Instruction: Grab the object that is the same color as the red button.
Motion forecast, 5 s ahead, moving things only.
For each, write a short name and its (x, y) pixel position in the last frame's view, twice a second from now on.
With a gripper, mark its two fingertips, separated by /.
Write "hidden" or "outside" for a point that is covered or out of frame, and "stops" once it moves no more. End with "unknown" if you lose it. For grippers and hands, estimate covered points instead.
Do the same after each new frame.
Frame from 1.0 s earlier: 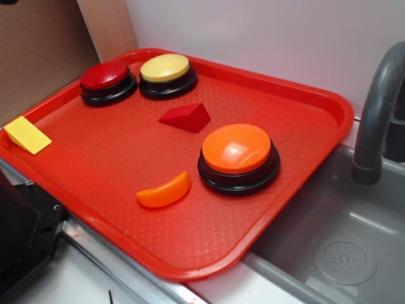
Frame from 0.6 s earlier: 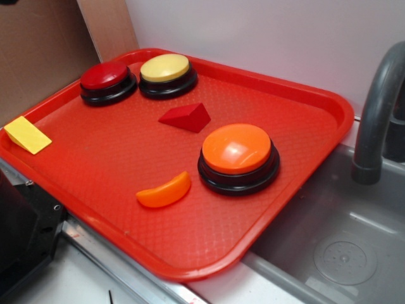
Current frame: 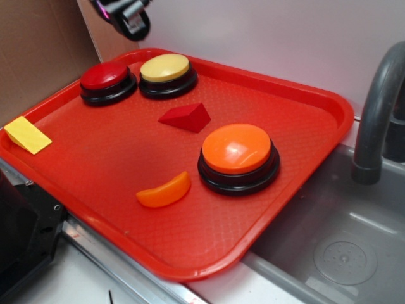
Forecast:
red wedge block: (187, 118) (187, 118) (187, 118) (189, 118) (196, 122) (208, 120) (211, 120) (211, 120) (211, 120) (211, 120) (205, 120)
black robot gripper: (138, 37)/(130, 18) (155, 79)/(154, 52) (163, 116)/(166, 80) (171, 132)/(175, 97) (177, 144)/(181, 112) (165, 123)/(165, 97) (140, 89)/(139, 68) (170, 121)/(171, 91) (192, 142)/(195, 106) (201, 147)/(207, 109) (201, 144)/(205, 111)

